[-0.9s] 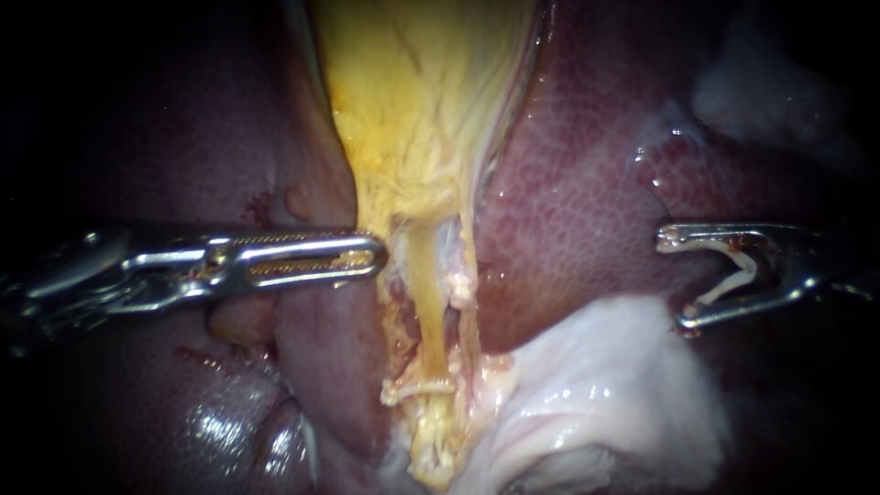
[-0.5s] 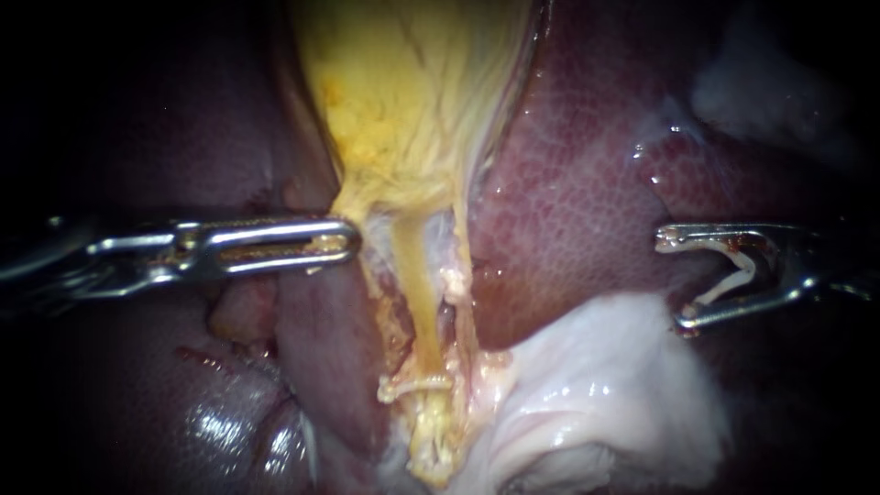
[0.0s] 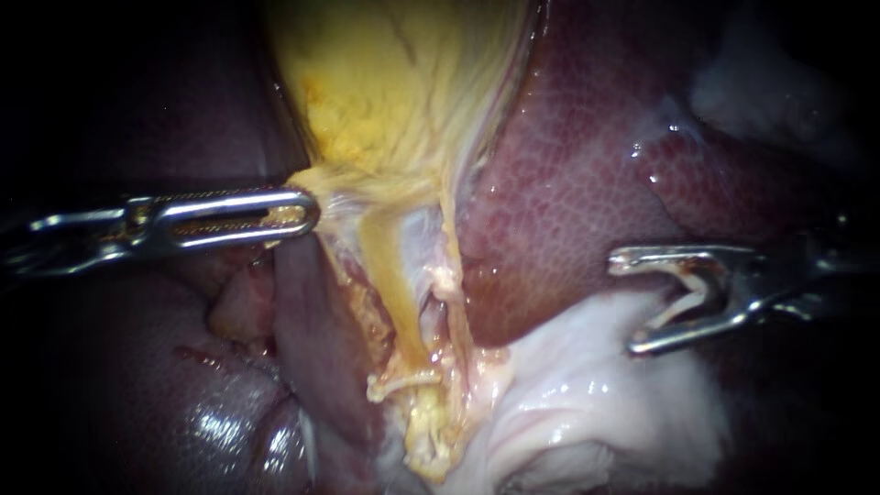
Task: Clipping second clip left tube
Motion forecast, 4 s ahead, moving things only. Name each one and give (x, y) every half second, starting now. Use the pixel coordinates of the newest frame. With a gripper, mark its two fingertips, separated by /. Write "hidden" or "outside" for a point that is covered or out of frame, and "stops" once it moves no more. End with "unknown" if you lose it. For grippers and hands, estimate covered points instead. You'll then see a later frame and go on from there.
white surgical clip: (667, 296) (498, 352) (471, 349) (450, 352) (438, 367) (426, 382) (404, 386) (389, 386) (389, 386)
right gripper: (609, 260)/(631, 346) (451, 318)/(459, 396) (429, 313)/(433, 391) (410, 318)/(414, 394) (394, 335)/(404, 411) (377, 353)/(394, 427) (354, 378)/(365, 419) (340, 394)/(345, 410) (340, 393)/(345, 410)

